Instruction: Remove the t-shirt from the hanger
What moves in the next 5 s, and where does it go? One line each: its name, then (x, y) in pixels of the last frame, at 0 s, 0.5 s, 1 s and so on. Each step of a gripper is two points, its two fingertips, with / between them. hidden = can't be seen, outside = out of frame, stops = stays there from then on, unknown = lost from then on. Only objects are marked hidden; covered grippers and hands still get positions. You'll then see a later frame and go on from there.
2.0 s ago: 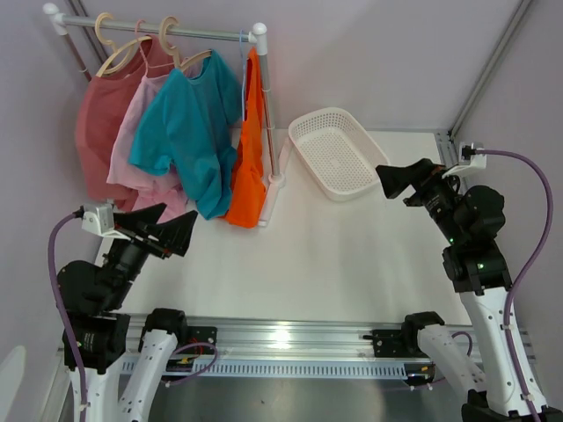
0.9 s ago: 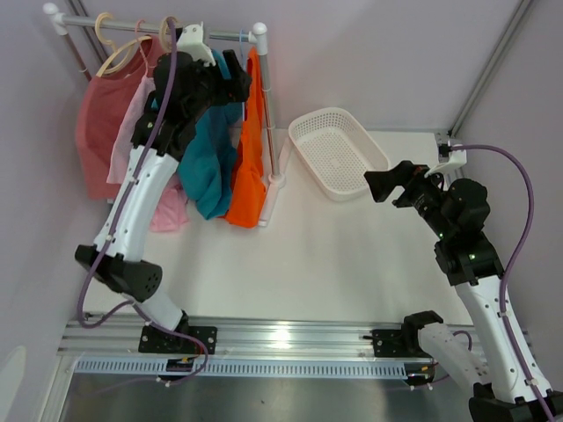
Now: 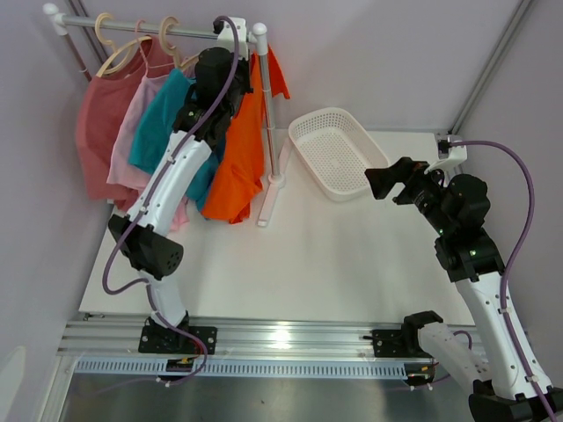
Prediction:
orange t-shirt: (243, 145) (229, 163) (239, 186) (231, 182) (237, 196) (254, 188) (299, 163) (341, 123) (320, 162) stops
teal t-shirt: (188, 133) (188, 132) (186, 132) (183, 132) (177, 136) (186, 136) stops
blue wire hanger: (245, 90) (220, 101) (237, 145) (225, 140) (233, 122) (200, 192) (199, 261) (200, 267) (197, 243) (220, 171) (237, 97)
robot's left gripper: (243, 65)/(243, 65) (205, 60)/(205, 60) (214, 113)/(214, 113) (199, 105)/(199, 105) (198, 72)/(198, 72) (218, 130)/(218, 130) (217, 239)/(217, 239) (205, 242)/(205, 242) (195, 213)/(195, 213) (220, 147)/(220, 147) (233, 51)/(233, 51)
robot's right gripper: (368, 169)/(396, 170) (328, 186)/(355, 177) (257, 224)/(276, 199) (256, 225)/(256, 225) (286, 257)/(286, 257) (287, 200)/(287, 200) (328, 96)/(328, 96) (346, 15)/(346, 15) (329, 109)/(351, 114) (353, 114)/(386, 119) (359, 142)/(392, 145)

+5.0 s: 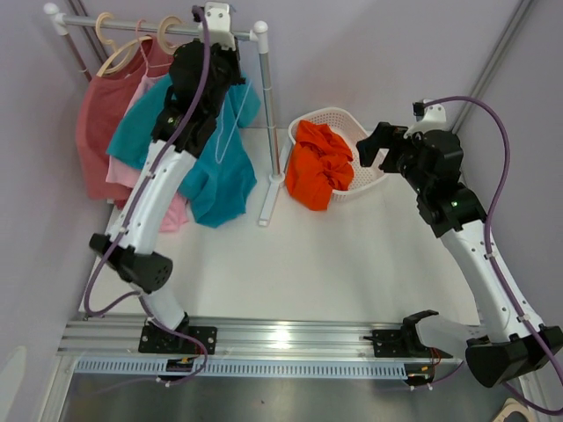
teal t-shirt: (188, 136) (188, 135) (188, 136) (188, 136) (188, 136) (190, 136) (196, 147) (204, 161) (214, 195) (214, 208) (215, 212)
blue wire hanger: (238, 92) (241, 86) (243, 91) (241, 90) (238, 90) (239, 88) (241, 89) (243, 89) (239, 91) (251, 90) (246, 90)
beige plastic hanger: (180, 66) (180, 66) (180, 66) (180, 66) (180, 66) (182, 66) (180, 80) (177, 99) (179, 148) (186, 166) (188, 164)
robot's left gripper: (235, 48)/(235, 48) (238, 56)/(238, 56) (209, 78)/(243, 80) (152, 70)/(189, 71) (164, 67)/(192, 70) (179, 51)/(182, 51) (183, 42)/(183, 42) (181, 51)/(181, 51) (162, 119)/(162, 119) (162, 136)/(162, 136) (164, 132)/(164, 132)
robot's right gripper: (359, 142)/(392, 145) (359, 143)/(391, 143) (355, 144)/(387, 144) (348, 148)/(377, 147) (341, 145)/(369, 143) (339, 142)/(367, 140) (338, 143)/(366, 141) (325, 148)/(353, 144) (266, 203)/(286, 182) (232, 256)/(240, 223) (220, 242)/(220, 242)

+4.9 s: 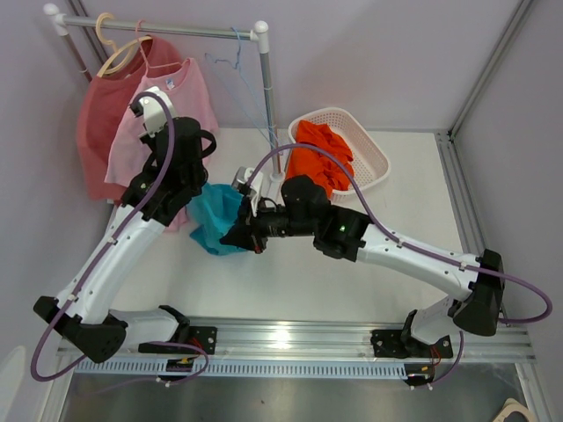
teal t-shirt: (214, 209) (224, 233) (224, 233) (226, 229) (262, 199) (368, 131) (359, 98) (344, 132) (342, 148) stops
beige plastic hanger: (186, 167) (195, 145) (164, 227) (139, 296) (141, 288) (160, 220) (171, 173) (176, 137) (180, 115) (201, 91) (227, 90)
robot's left gripper: (164, 134)/(164, 134) (171, 105)/(171, 105) (166, 130)/(166, 130) (137, 241)/(137, 241) (141, 232)/(141, 232) (149, 166)/(149, 166) (159, 126)/(159, 126) (171, 97)/(171, 97) (176, 68)/(176, 68) (201, 49)/(201, 49) (237, 44)/(237, 44)
robot's right gripper: (220, 240)/(220, 240) (246, 312)/(246, 312) (233, 269)/(233, 269) (232, 229)/(232, 229) (302, 138)/(302, 138) outside outside (347, 83)/(347, 83) (336, 141)/(362, 147) (349, 105)/(380, 110) (345, 121)/(374, 125)

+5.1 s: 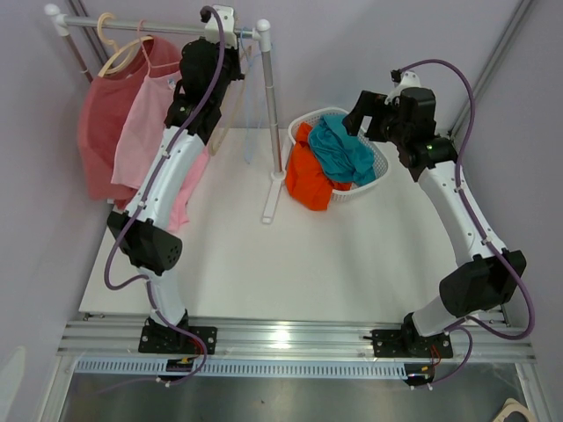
light pink t-shirt: (163, 143) (163, 143) (163, 143) (163, 143) (163, 143) (163, 143) (162, 140) (172, 166) (178, 202) (178, 204) (182, 230)
pink wire hanger: (155, 77) (155, 77) (155, 77) (155, 77) (155, 77) (152, 75) (149, 71) (157, 126) (158, 176) (164, 179) (177, 159)
robot's left gripper: (235, 48)/(236, 48) (195, 66)/(230, 71) (117, 82)/(158, 83) (131, 74)/(162, 74) (138, 62)/(159, 62) (144, 45)/(144, 45) (143, 33)/(143, 33) (151, 83)/(151, 83) (136, 123)/(136, 123) (142, 127)/(142, 127) (147, 92)/(147, 92)
robot's right gripper: (345, 120)/(374, 124) (342, 123)/(370, 127) (328, 126)/(355, 128) (323, 122)/(349, 123) (322, 124)/(348, 125) (322, 120)/(348, 121) (322, 124)/(348, 125) (293, 148)/(318, 140) (228, 247)/(239, 219) (201, 253)/(201, 253) (226, 330)/(226, 330)

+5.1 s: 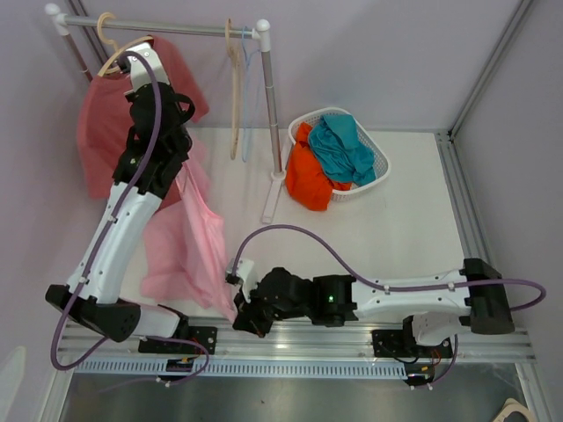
light pink t-shirt: (183, 237) (190, 241) (189, 244) (191, 246) (227, 255) (291, 211) (332, 134) (328, 160) (332, 164) stops
pink wire hanger: (180, 154) (154, 206) (126, 260) (133, 237) (150, 211) (153, 188) (150, 155) (151, 113) (161, 79) (182, 67) (195, 77)
robot's left gripper: (153, 93)/(153, 93) (132, 180)/(132, 180) (106, 207)/(106, 207) (128, 170)/(128, 170) (154, 156)/(154, 156) (155, 136)/(155, 136) (146, 107)/(146, 107) (148, 64)/(148, 64) (158, 26)/(158, 26) (190, 20)/(190, 20) (207, 31)/(207, 31)
robot's right gripper: (233, 324)/(233, 324) (222, 218)/(222, 218) (198, 246)/(208, 238) (197, 265)/(216, 243) (249, 287)/(250, 286) (323, 130)/(324, 130) (340, 106)/(341, 106) (345, 163)/(346, 164) (351, 171)/(352, 171) (346, 171)/(361, 173) (344, 173)/(360, 176)

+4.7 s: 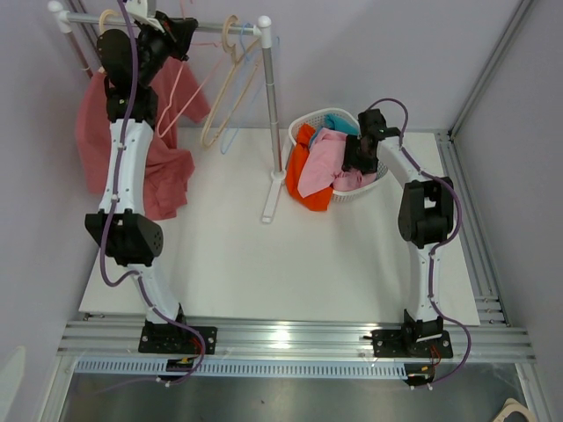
pink wire hanger: (189, 69) (199, 83) (215, 86) (212, 87) (213, 88) (212, 89) (211, 87) (209, 87) (209, 87) (213, 89) (216, 89)
robot's left gripper: (195, 21)/(195, 21) (214, 45)/(214, 45) (204, 48)/(225, 55) (141, 48)/(178, 53) (78, 62)/(115, 54) (99, 53)/(125, 51) (125, 45)/(125, 45) (139, 36)/(139, 36) (115, 41)/(130, 39) (109, 49)/(129, 45) (108, 60)/(130, 55)
robot's right gripper: (345, 171)/(361, 173) (343, 174)/(359, 177) (340, 170)/(359, 173) (345, 121)/(375, 125) (349, 110)/(381, 113) (341, 115)/(371, 118) (334, 123)/(364, 124) (332, 124)/(360, 125) (330, 124)/(358, 125) (328, 125)/(356, 126) (325, 125)/(352, 125)

